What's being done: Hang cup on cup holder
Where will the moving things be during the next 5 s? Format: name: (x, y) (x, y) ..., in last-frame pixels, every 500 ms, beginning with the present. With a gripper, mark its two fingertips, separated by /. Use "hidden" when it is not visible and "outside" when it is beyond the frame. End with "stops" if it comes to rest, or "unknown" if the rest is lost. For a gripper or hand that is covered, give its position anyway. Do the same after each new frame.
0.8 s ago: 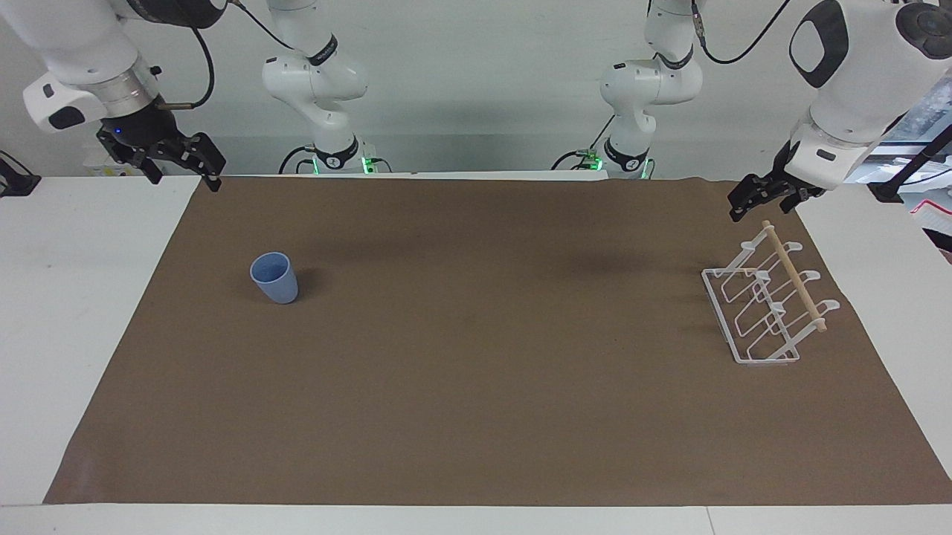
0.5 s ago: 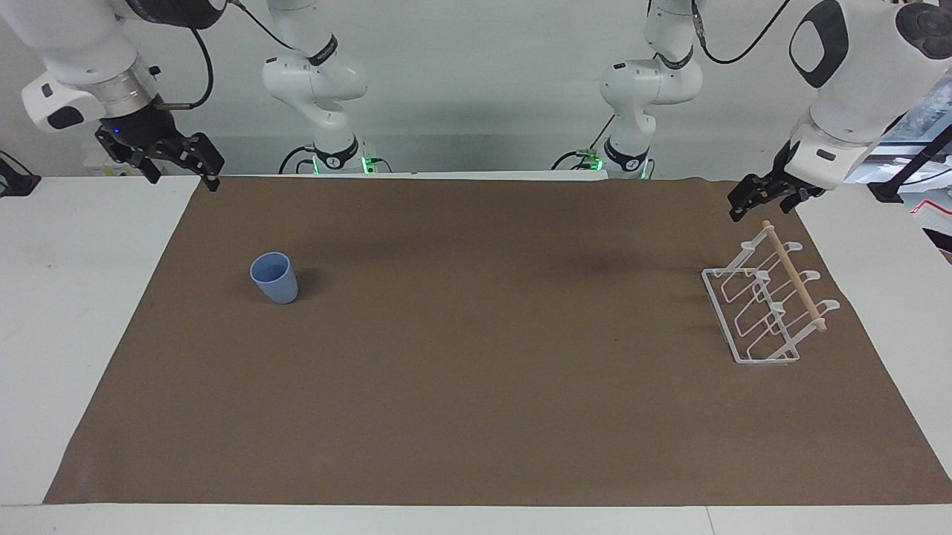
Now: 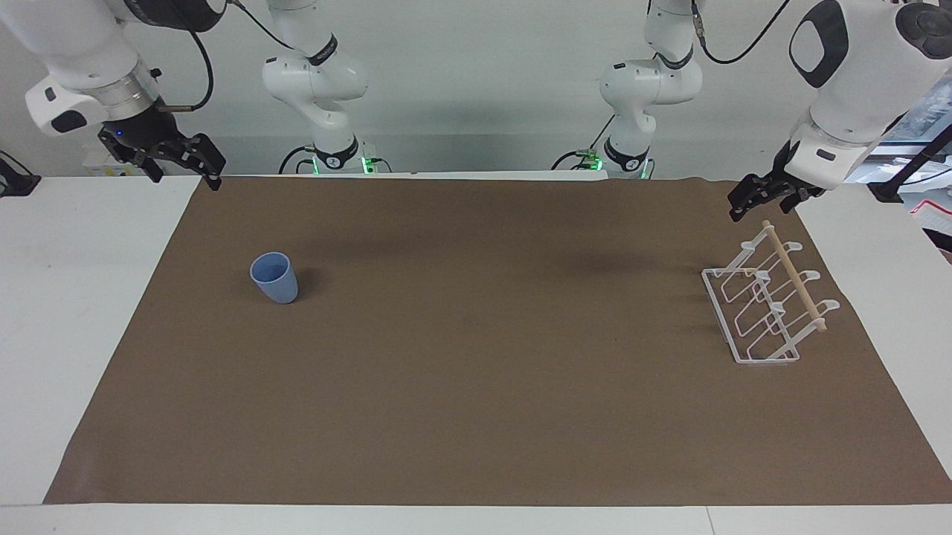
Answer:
blue plastic cup: (275, 278) (275, 278) (275, 278) (275, 278) (275, 278) (277, 275) (374, 249) (523, 220) (555, 206) (565, 208) (636, 231)
robot's left gripper: (738, 216)/(784, 207) (738, 216)/(784, 207) (738, 216)/(784, 207) (738, 216)/(784, 207) (736, 216)/(782, 207) (725, 221)/(765, 206) (681, 224)/(703, 197) (588, 215)/(587, 177) (553, 224)/(550, 187) (552, 229)/(549, 198) (629, 255)/(623, 225)
robot's right gripper: (162, 180)/(217, 187) (184, 242)/(233, 245) (221, 262)/(265, 260) (229, 282)/(271, 276) (245, 287)/(273, 281) (261, 281)/(263, 281) (362, 259)/(363, 258) (511, 230)/(513, 229) (542, 215)/(543, 214) (547, 215)/(548, 214) (517, 227)/(534, 214)

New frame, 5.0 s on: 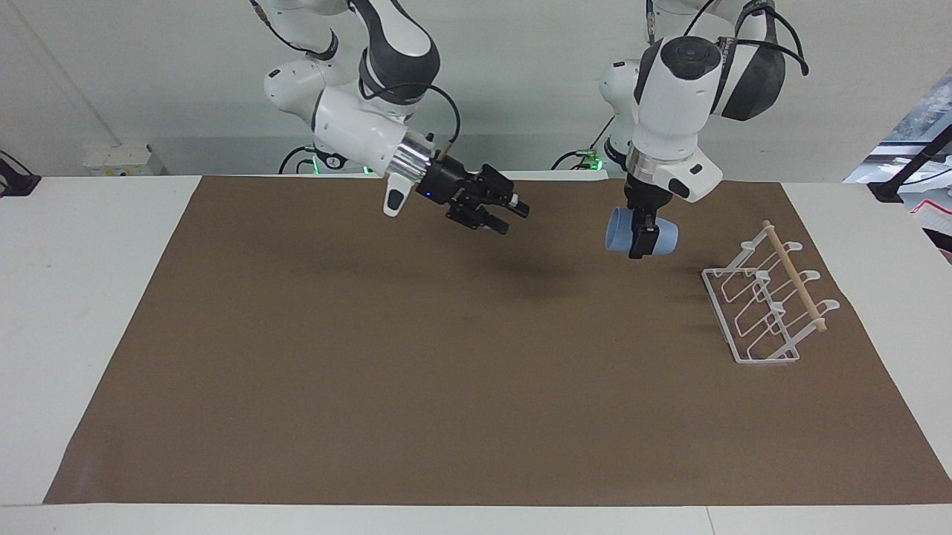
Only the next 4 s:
blue plastic cup: (641, 233) (726, 256) (772, 273) (792, 283) (766, 312) (759, 320) stops
robot's left gripper: (635, 256)/(630, 226) (723, 278)/(719, 242) (786, 295)/(774, 259) (808, 305)/(793, 271) (802, 317)/(786, 275) (771, 293)/(764, 249) (731, 287)/(741, 246) (692, 268)/(720, 236) (723, 225)/(766, 211)
robot's right gripper: (509, 230)/(527, 215) (308, 267)/(344, 257) (190, 211)/(239, 212) (166, 192)/(218, 196) (162, 186)/(216, 190) stops

